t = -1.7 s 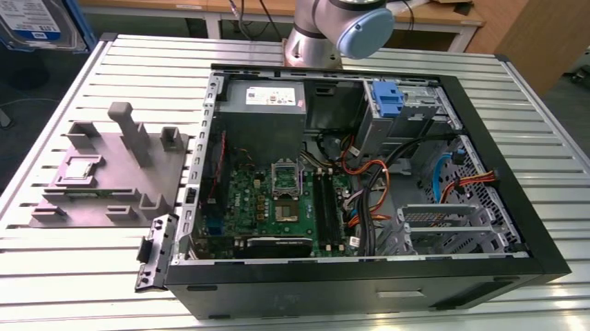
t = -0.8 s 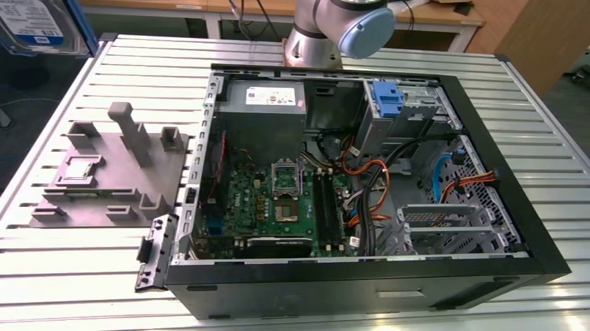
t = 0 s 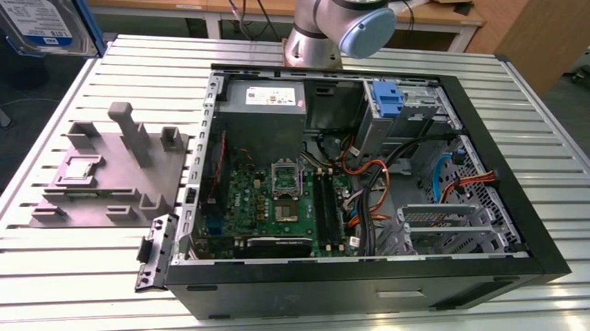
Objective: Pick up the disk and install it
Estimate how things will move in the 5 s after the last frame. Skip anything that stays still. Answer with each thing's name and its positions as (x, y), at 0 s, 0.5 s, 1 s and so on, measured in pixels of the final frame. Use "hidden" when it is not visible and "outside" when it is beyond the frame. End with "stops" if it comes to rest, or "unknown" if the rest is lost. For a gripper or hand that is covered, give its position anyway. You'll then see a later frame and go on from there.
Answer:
hard disk in blue caddy: (40, 13) (41, 14) (41, 15) (42, 16) (41, 18) (38, 21) (36, 23) (34, 26) (31, 28) stops

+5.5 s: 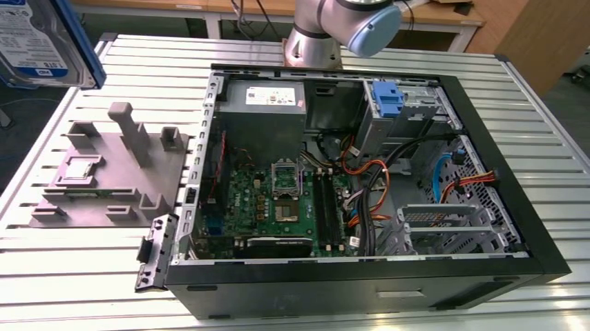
hard disk in blue caddy: (35, 32) (39, 34) (43, 35) (47, 36) (49, 37) (50, 37) (51, 37) (52, 37) (54, 37) stops

